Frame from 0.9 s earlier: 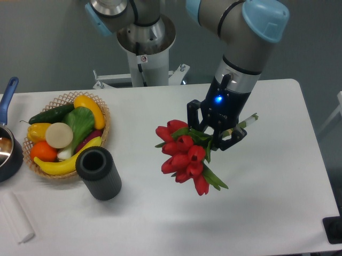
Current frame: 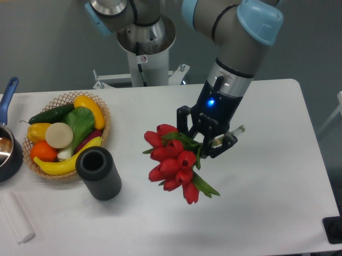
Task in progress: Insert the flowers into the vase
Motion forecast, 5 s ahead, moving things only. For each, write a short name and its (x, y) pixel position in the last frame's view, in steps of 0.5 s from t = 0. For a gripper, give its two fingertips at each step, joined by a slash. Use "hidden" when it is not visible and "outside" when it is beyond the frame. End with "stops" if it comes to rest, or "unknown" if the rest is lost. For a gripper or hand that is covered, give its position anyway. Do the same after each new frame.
red tulip bouquet: (182, 159) (142, 163) (94, 151) (58, 140) (44, 134) (46, 135) (56, 142) (65, 148) (75, 154) (80, 159) (82, 159)
gripper: (199, 160)/(188, 152) (174, 179)/(161, 171) (118, 170)/(106, 158) (64, 159)/(55, 146) (49, 150)/(42, 135) (47, 153)/(40, 139) (52, 158)/(45, 144) (68, 164)/(61, 150) (77, 166)/(70, 153) (83, 171)/(76, 159) (84, 171)/(78, 159)

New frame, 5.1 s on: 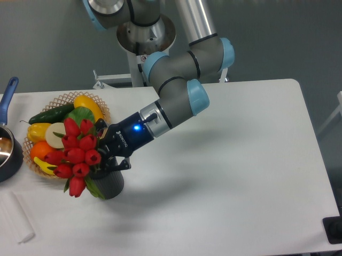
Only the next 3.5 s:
gripper: (84, 171)/(78, 159) (88, 173)/(80, 159) (98, 178)/(82, 150) (111, 177)/(93, 150) (134, 169)/(114, 145) (194, 137)/(168, 123) (220, 116)/(192, 101) (227, 97)/(206, 77)

